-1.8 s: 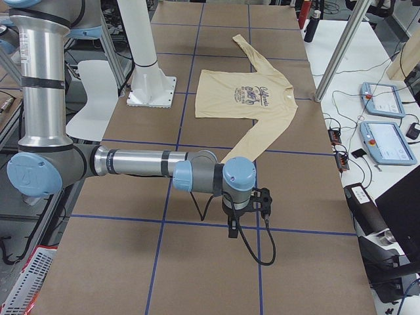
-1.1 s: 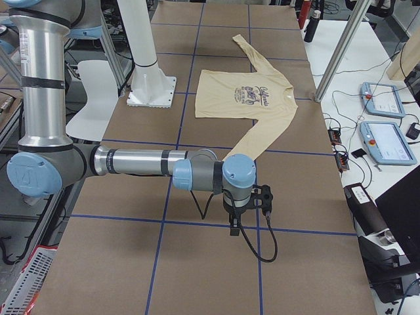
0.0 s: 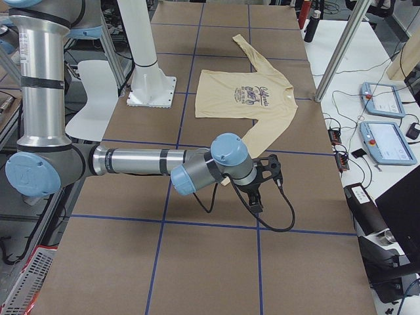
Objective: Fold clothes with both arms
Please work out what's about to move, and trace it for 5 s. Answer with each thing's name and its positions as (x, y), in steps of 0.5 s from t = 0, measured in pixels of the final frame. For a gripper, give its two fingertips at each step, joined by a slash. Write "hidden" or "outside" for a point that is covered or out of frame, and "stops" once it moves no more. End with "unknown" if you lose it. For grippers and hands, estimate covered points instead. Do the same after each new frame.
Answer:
robot's right gripper: (256, 182)/(261, 206) (250, 154)/(254, 175) (241, 153)/(241, 172) (228, 161)/(227, 177) (223, 170)/(224, 181) (225, 174)/(226, 184) (226, 178)/(227, 187) (227, 179)/(227, 186) (227, 181)/(227, 185) (228, 182)/(228, 182) (236, 165)/(236, 165)

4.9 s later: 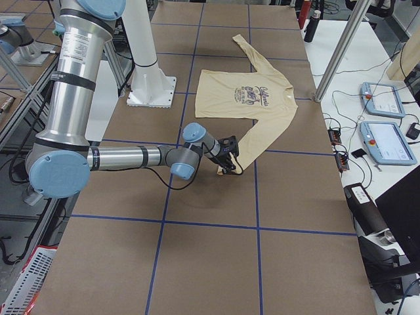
robot's left gripper: outside outside outside outside outside outside outside outside outside/(248, 4) (251, 13)/(247, 19) (246, 23)/(243, 29)
robot's right gripper: (234, 169)/(234, 169) (253, 134)/(253, 134) (273, 91)/(273, 91) (284, 66)/(284, 66) (281, 54)/(281, 54) (270, 48)/(270, 49) (268, 37)/(265, 44) (272, 37)/(269, 46) (278, 56)/(278, 66) (268, 86)/(272, 98) (255, 118)/(261, 131)

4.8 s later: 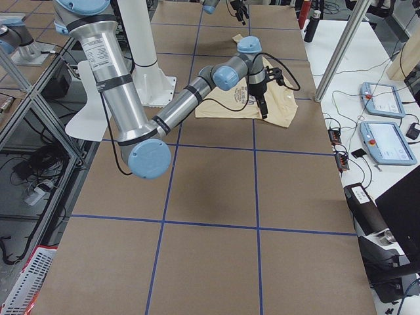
robot's left gripper: (248, 20)/(244, 26) (245, 26)/(242, 32) (243, 31)/(241, 36) (242, 33)/(240, 37) (241, 35)/(239, 38) (240, 36)/(239, 39) (239, 38)/(238, 38) (242, 36)/(241, 36) (255, 35)/(255, 35) (265, 37)/(265, 37) (274, 64)/(274, 64)
robot's right gripper: (260, 105)/(265, 117) (249, 130)/(255, 145) (248, 133)/(254, 148) stops

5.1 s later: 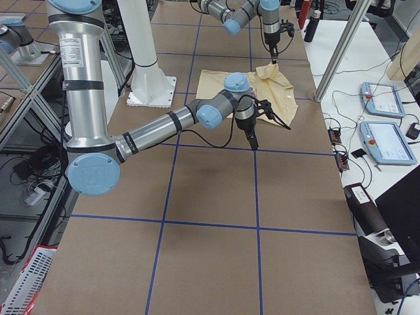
robot's left gripper: (274, 68)/(274, 68) (276, 85)/(278, 87) (269, 84)/(276, 91) (256, 69)/(257, 76) (239, 47)/(236, 53) (230, 47)/(227, 53) (213, 60)/(211, 66) (210, 67)/(208, 74) (209, 71)/(209, 75) (208, 70)/(208, 73) (204, 72)/(204, 75)
robot's right gripper: (249, 134)/(255, 149) (249, 134)/(255, 149) (249, 132)/(255, 147) (248, 119)/(252, 135) (233, 103)/(235, 118) (216, 99)/(215, 113) (208, 101)/(206, 113) stops

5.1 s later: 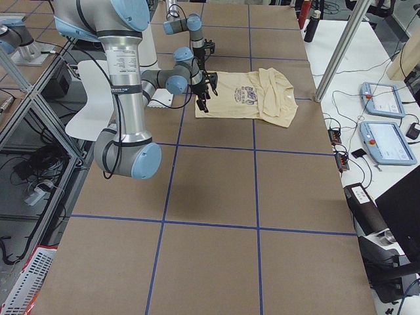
robot's right gripper: (209, 100)/(207, 112) (209, 100)/(207, 112) (209, 101)/(207, 113) (209, 101)/(207, 113) (209, 101)/(207, 113) (209, 102)/(207, 114) (209, 102)/(207, 114) (209, 102)/(207, 114) (209, 104)/(208, 114) (203, 109)/(203, 116) (202, 114)/(202, 119)

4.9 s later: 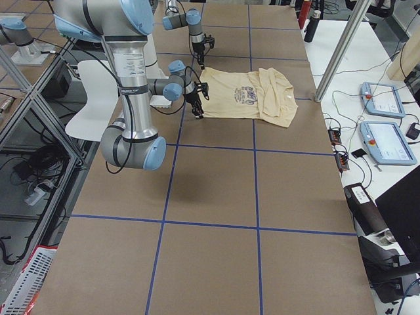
yellow long-sleeve printed shirt: (253, 95) (253, 95) (253, 95) (253, 95) (253, 95) (253, 95) (253, 95) (253, 95) (249, 94) (244, 93) (236, 92)
robot's left gripper: (203, 70)/(203, 70) (203, 70)/(203, 70) (203, 70)/(203, 70) (203, 70)/(203, 70) (203, 70)/(203, 70) (203, 70)/(203, 70) (203, 70)/(203, 70) (203, 70)/(203, 70) (203, 70)/(203, 70) (201, 64)/(201, 64) (190, 47)/(190, 47)
robot's right gripper: (203, 114)/(202, 118) (202, 115)/(201, 119) (201, 115)/(200, 118) (200, 114)/(200, 118) (200, 115)/(200, 118) (199, 115)/(199, 118) (199, 115)/(199, 118) (199, 116)/(199, 118) (199, 116)/(199, 116) (197, 98)/(197, 98) (177, 82)/(177, 82)

